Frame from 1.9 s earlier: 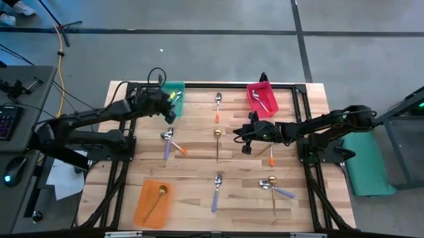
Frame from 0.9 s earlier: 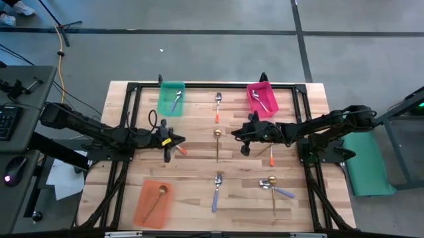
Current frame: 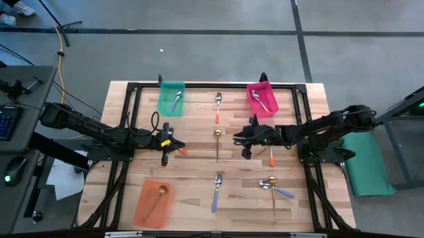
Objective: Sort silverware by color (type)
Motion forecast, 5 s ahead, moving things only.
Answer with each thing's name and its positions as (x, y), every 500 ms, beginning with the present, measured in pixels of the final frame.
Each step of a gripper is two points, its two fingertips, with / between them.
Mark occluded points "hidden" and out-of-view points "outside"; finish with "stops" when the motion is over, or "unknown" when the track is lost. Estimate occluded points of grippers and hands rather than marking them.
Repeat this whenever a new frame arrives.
gold spoon: (268, 146) (268, 146) hidden hidden hidden hidden (272, 147) (272, 146) hidden hidden (234, 141)
robot's right gripper: (233, 139)/(233, 136) (241, 145)/(242, 141) (260, 152)/(260, 149) (263, 151)/(263, 148) (263, 152)/(263, 147) (263, 152)/(263, 149) (263, 150)/(263, 150) (262, 147)/(262, 147) (264, 140)/(264, 140) (248, 133)/(248, 133) (224, 137)/(224, 137)

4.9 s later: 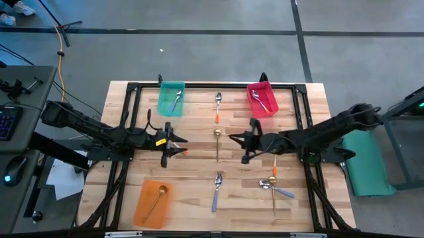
gold spoon: (236, 140) (227, 143) (218, 146) (209, 149) hidden hidden hidden hidden hidden hidden (154, 208)
robot's left gripper: (188, 142)/(188, 149) (201, 144)/(201, 153) (211, 147)/(211, 155) (211, 148)/(211, 148) (193, 151)/(193, 151) (175, 168)/(175, 168) (162, 191)/(162, 191) (156, 204)/(157, 204) (154, 203)/(154, 203) (154, 201)/(156, 204) (181, 184)/(181, 184)
robot's right gripper: (229, 137)/(229, 137) (213, 145)/(213, 145) (207, 145)/(207, 145) (207, 146)/(207, 145) (209, 143)/(209, 140) (212, 144)/(212, 144) (214, 150)/(214, 150) (215, 157)/(215, 157) (216, 159)/(216, 159) (216, 158)/(216, 158) (220, 157)/(220, 157)

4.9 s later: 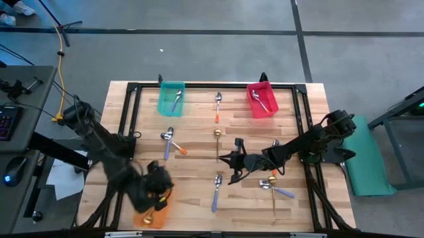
orange-handled spoon: (174, 143) (174, 143) (174, 143) (174, 143) (174, 143) (174, 143) (174, 143) (174, 143) (174, 143) (178, 141) (191, 132)
robot's left gripper: (175, 184)/(175, 184) (196, 178)/(196, 178) (195, 164)/(195, 164) (186, 157)/(186, 157) (183, 156)/(183, 156) (182, 150)/(182, 150) (179, 139)/(179, 139) (176, 136)/(176, 136) stops
robot's right gripper: (219, 158)/(219, 158) (235, 153)/(235, 153) (244, 156)/(244, 156) (222, 154)/(223, 154) (197, 157)/(200, 150) (182, 151)/(186, 145) (178, 148)/(181, 141) (179, 150)/(182, 144) (183, 148)/(183, 148) (182, 145)/(182, 144) (198, 135)/(199, 134)

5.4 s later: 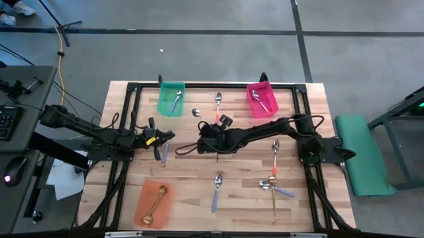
orange-handled spoon: (204, 121) (216, 120) (219, 115) (219, 115) (219, 115) (219, 115) (220, 115) (221, 116) stops
robot's right gripper: (210, 126)/(211, 125) (232, 115)/(232, 115) (233, 118)/(234, 117) (223, 116)/(224, 110) (222, 113)/(222, 109) (223, 113)/(222, 109) (224, 115)/(223, 111) (227, 118)/(227, 115) (224, 120)/(224, 115) (224, 121)/(225, 119) (224, 123)/(224, 123)

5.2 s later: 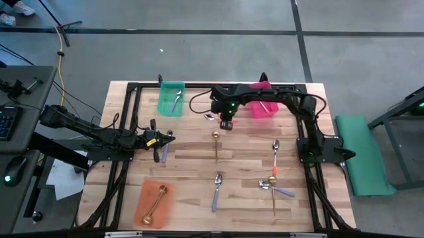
orange-handled spoon: (221, 119) (241, 102) (260, 98) (264, 101) (266, 103) stops
robot's right gripper: (223, 120)/(223, 120) (243, 99)/(243, 99) (261, 96)/(261, 96) (266, 100)/(266, 100) (271, 101)/(271, 101) (264, 106)/(264, 106) (261, 105)/(264, 102) (252, 135)/(253, 135) (274, 183)/(277, 178) (281, 194)/(285, 188) (280, 195)/(284, 188)

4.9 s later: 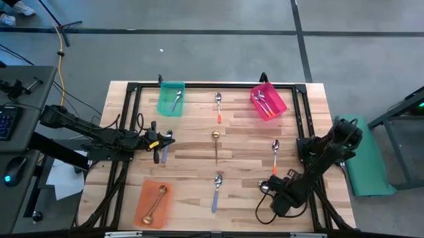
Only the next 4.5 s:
blue-handled spoon: (276, 189) (276, 189) (276, 189) (273, 188) (242, 171) (211, 141) (204, 123) (199, 119) (198, 121) (197, 124)
robot's left gripper: (175, 141)/(175, 141) (175, 141)/(175, 141) (175, 141)/(175, 141) (175, 141)/(175, 141) (175, 141)/(175, 141) (175, 140)/(175, 140) (175, 136)/(175, 139) (176, 130)/(177, 137) (190, 119)/(192, 128) (201, 120)/(203, 127)
robot's right gripper: (281, 194)/(284, 188) (281, 194)/(283, 190) (282, 193)/(282, 192) (278, 192)/(278, 191) (243, 175)/(243, 174) (212, 141)/(212, 140) (206, 123)/(206, 122) (198, 121)/(198, 120) (197, 124)/(197, 123) (196, 127)/(196, 126)

